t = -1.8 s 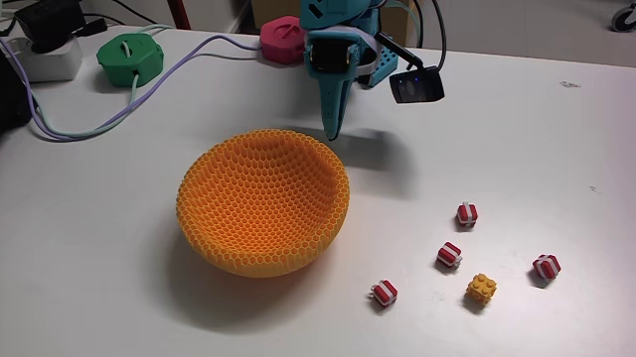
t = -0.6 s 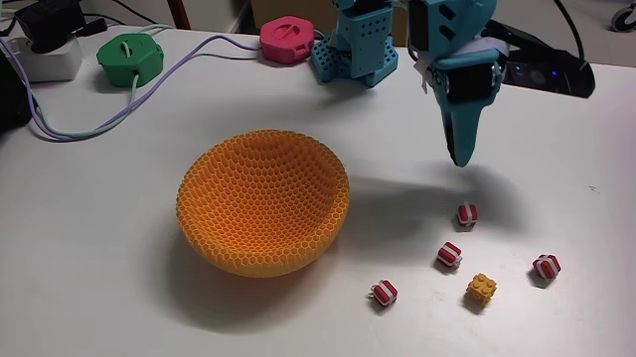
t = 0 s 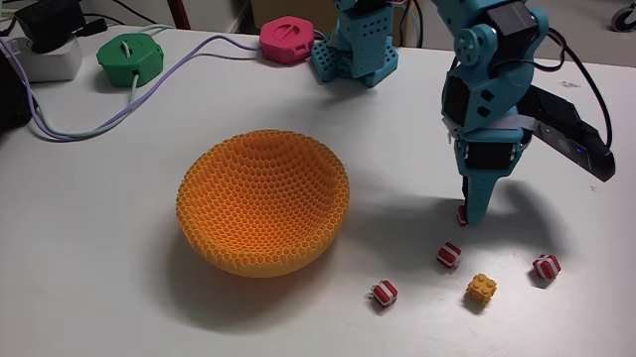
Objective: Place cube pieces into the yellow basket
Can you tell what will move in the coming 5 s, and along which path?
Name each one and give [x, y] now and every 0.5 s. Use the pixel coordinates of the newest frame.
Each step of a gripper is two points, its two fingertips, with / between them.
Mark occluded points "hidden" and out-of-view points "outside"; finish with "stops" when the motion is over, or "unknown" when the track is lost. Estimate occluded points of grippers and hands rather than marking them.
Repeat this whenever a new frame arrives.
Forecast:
red and white striped cube: [467, 214] [470, 214] [472, 212] [471, 208] [469, 188] [342, 205] [268, 218] stops
red and white striped cube: [449, 255] [449, 255] [449, 255] [449, 255] [449, 255] [449, 255] [449, 255] [452, 254] [450, 250] [355, 202] [285, 204]
teal gripper: [474, 224]/[469, 201] [467, 232]/[463, 204] [470, 234]/[465, 207] [477, 226]/[470, 208] [466, 200]/[462, 187] [368, 200]/[376, 178] [398, 218]/[403, 192] [451, 252]/[450, 225] [454, 263]/[452, 240] [356, 214]/[364, 197] [264, 193]/[294, 172]

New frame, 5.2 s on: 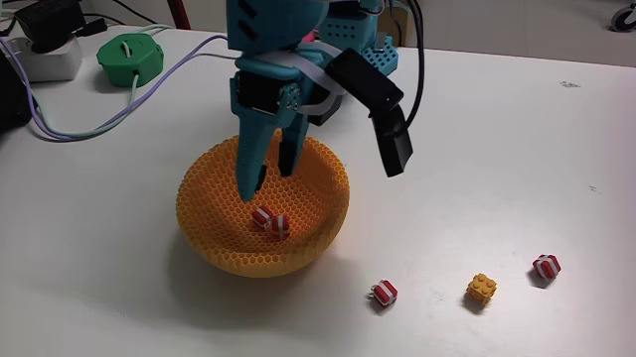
red and white striped cube: [385, 293] [386, 292] [388, 292] [390, 292] [313, 233] [261, 192] [270, 199] stops
yellow studded cube: [481, 289] [481, 289] [481, 289] [481, 289] [481, 289] [481, 289] [481, 289] [482, 289] [482, 290] [443, 264] [315, 191]
teal gripper: [245, 200]/[285, 177] [291, 234]/[321, 212] [336, 268]/[357, 248] [382, 301]/[394, 284] [301, 240]/[328, 223] [332, 199]/[357, 181] [474, 239]/[469, 220] [474, 296]/[479, 275] [465, 309]/[471, 287] [425, 273]/[434, 256] [325, 192]/[339, 176]

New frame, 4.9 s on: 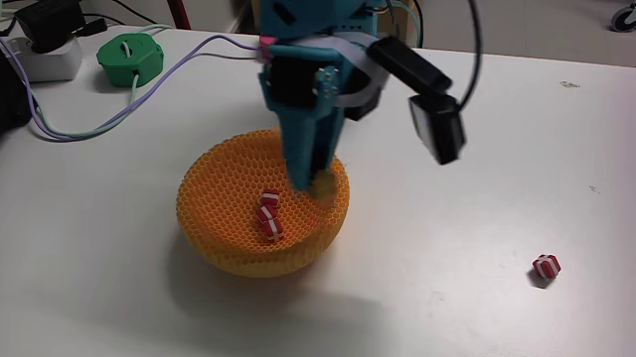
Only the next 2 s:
red and white striped cube: [270, 199] [262, 204] [256, 206] stops
yellow studded cube: [321, 188] [293, 200] [276, 206] stops
teal gripper: [301, 190]/[318, 175] [422, 201]/[425, 183] [516, 231]/[510, 211] [548, 271]/[541, 249] [551, 283]/[544, 261]

